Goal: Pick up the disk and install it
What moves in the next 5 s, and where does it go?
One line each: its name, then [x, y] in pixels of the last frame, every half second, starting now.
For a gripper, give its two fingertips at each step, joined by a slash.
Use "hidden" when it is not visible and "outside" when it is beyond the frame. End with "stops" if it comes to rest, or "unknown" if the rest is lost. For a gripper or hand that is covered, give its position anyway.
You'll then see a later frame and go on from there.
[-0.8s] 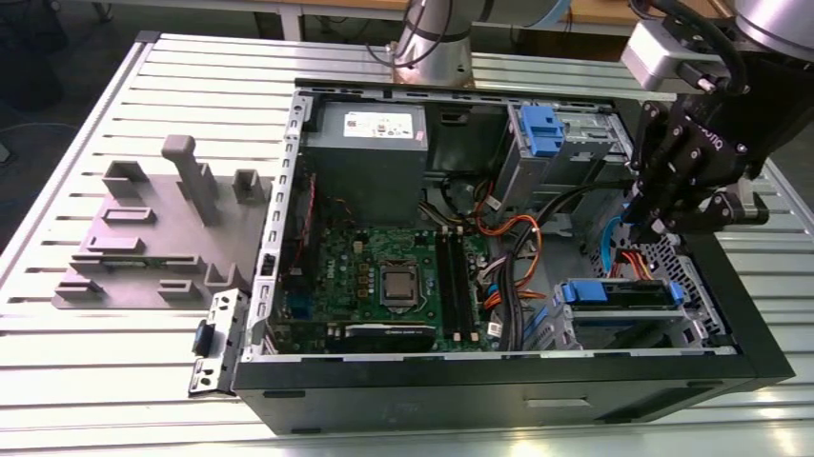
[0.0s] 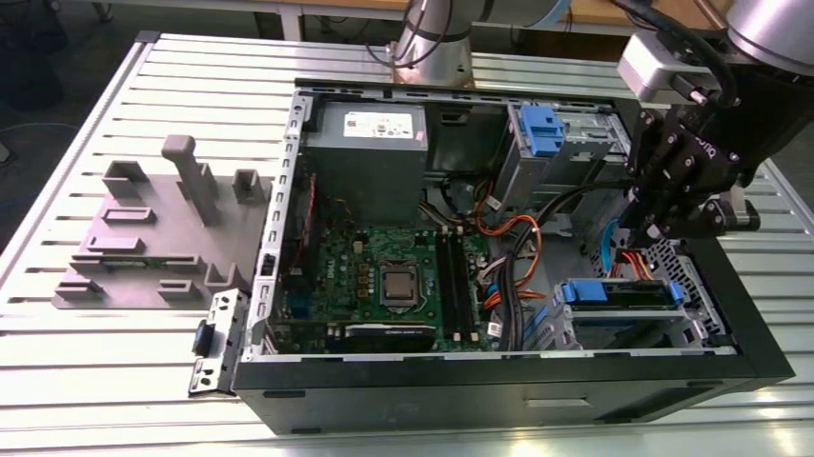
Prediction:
gripper: [630, 227]/[639, 244] [633, 234]/[636, 239] [633, 236]/[636, 241] [631, 243]/[634, 248] [631, 251]/[634, 256] [630, 256]/[633, 262] [632, 268]/[634, 274] [631, 272]/[634, 278] stops

